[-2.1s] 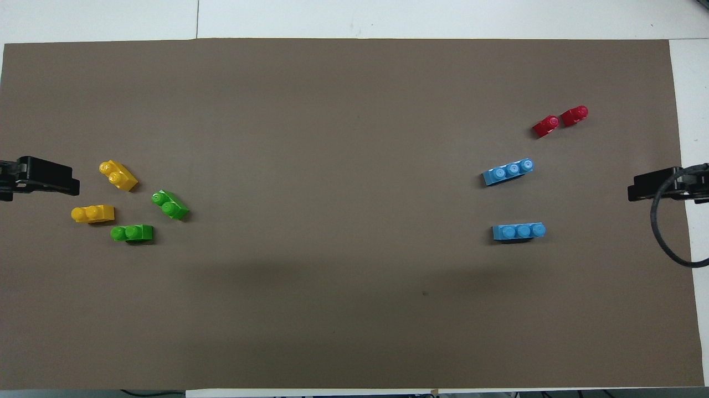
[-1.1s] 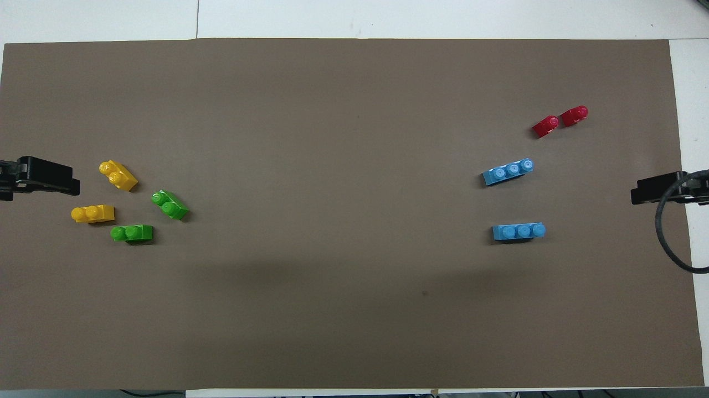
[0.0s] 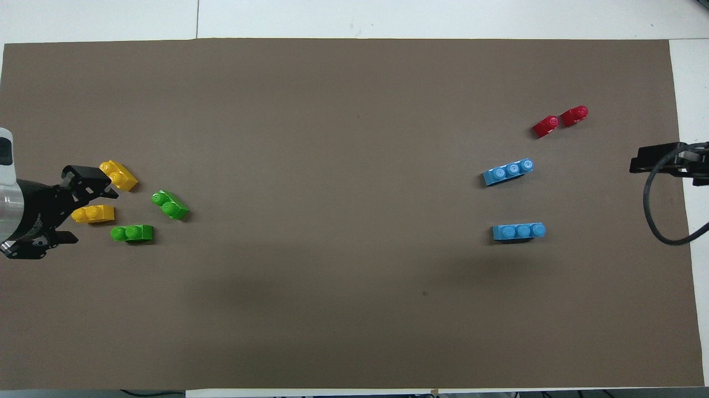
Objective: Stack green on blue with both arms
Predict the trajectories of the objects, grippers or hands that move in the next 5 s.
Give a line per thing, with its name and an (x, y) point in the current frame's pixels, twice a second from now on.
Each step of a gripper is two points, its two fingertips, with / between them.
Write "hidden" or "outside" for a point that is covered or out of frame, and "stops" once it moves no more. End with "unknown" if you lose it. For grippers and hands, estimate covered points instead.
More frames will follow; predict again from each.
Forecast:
green brick: (170, 205) (170, 205) (170, 205) (170, 205) (170, 205) (170, 205) (170, 205) (168, 206) (152, 185) (149, 175) (152, 166)
robot's left gripper: (110, 193)/(72, 234) (136, 185)/(106, 224) (160, 178)/(133, 212) (162, 172)/(141, 207) (168, 183)/(148, 218) (173, 187)/(153, 220) (174, 189)/(158, 215) (169, 193)/(162, 205) (154, 175)/(146, 188) (148, 162)/(142, 178) (149, 157)/(146, 175)
robot's right gripper: (698, 177)/(637, 166) (652, 198)/(612, 158) (616, 199)/(594, 152) (599, 194)/(582, 149) (577, 191)/(560, 150) (561, 188)/(545, 147) (554, 191)/(538, 153) (551, 193)/(536, 156) (543, 190)/(533, 152) (539, 194)/(529, 155) (533, 192)/(523, 154)

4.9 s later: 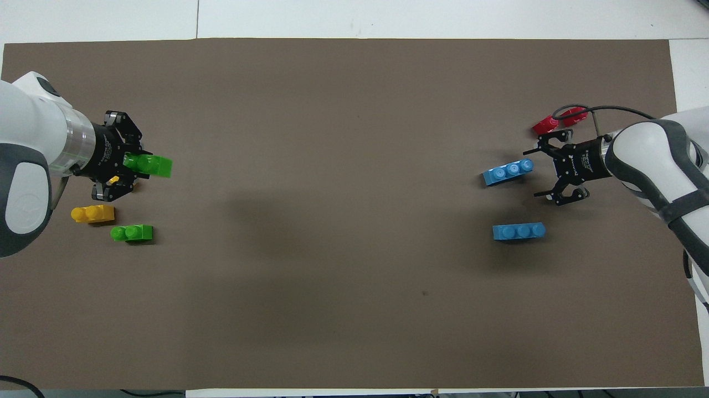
green brick: (148, 165) (158, 170) (160, 170) (160, 170) (163, 172) (172, 179) (181, 188) (232, 195) (285, 204) (315, 209) hidden
long blue brick: (508, 171) (508, 171) (510, 175) (513, 183) (509, 185) (488, 186) (438, 189) (383, 195) (361, 210) (357, 217) (356, 216)
robot's left gripper: (145, 155)/(142, 173) (155, 160)/(152, 178) (156, 160)/(153, 178) (155, 160)/(153, 178) (157, 163)/(158, 181) (171, 180)/(170, 198) (180, 183)/(180, 201) (221, 188)/(224, 206) (278, 200)/(282, 217) (312, 204)/(317, 221) (330, 210)/(334, 225)
robot's right gripper: (536, 193)/(526, 155) (526, 189)/(516, 152) (523, 185)/(513, 153) (522, 182)/(516, 170) (513, 183)/(506, 170) (487, 192)/(481, 178) (436, 194)/(432, 179) (387, 200)/(386, 184) (372, 217)/(371, 202) (368, 223)/(367, 208) (367, 223)/(367, 208)

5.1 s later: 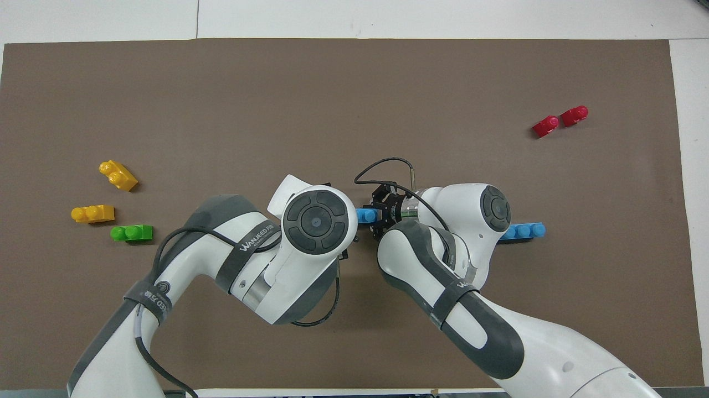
robot's left gripper: (332, 212)/(336, 227) (341, 216)/(344, 231) (343, 213)/(346, 228) (340, 208)/(343, 223) (341, 208)/(343, 222) (340, 200)/(343, 226) (322, 185)/(323, 226) (282, 162)/(277, 206) (254, 154)/(239, 196) (208, 154)/(180, 188) (152, 155)/(110, 179)
robot's right gripper: (367, 223)/(367, 208) (367, 223)/(367, 208) (367, 223)/(367, 208) (367, 223)/(367, 208) (367, 223)/(367, 208) (367, 223)/(367, 208) (370, 230)/(368, 202) (372, 234)/(370, 200) (419, 220)/(416, 184) (498, 211)/(485, 169) (581, 196)/(552, 162)

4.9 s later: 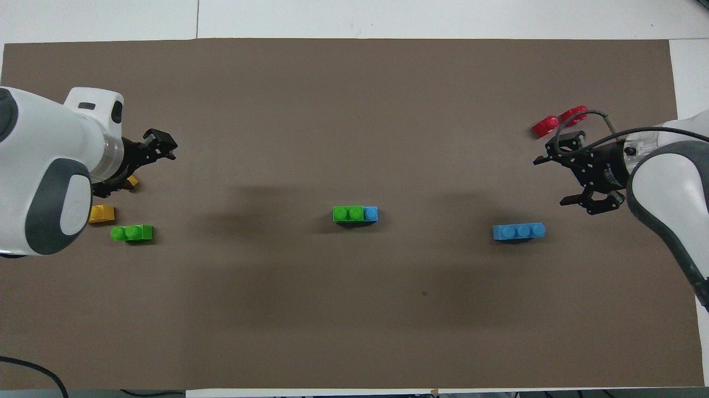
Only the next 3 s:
robot's left gripper: (167, 154)/(129, 182) (105, 157)/(53, 173) (80, 166)/(20, 179) (68, 167)/(6, 180) (56, 166)/outside (52, 178)/outside (56, 180)/outside
robot's right gripper: (562, 199)/(538, 163) (631, 179)/(587, 157) (708, 161)/(649, 156) outside/(668, 162) (705, 163)/(641, 164) (701, 168)/(637, 170) (701, 168)/(638, 175)

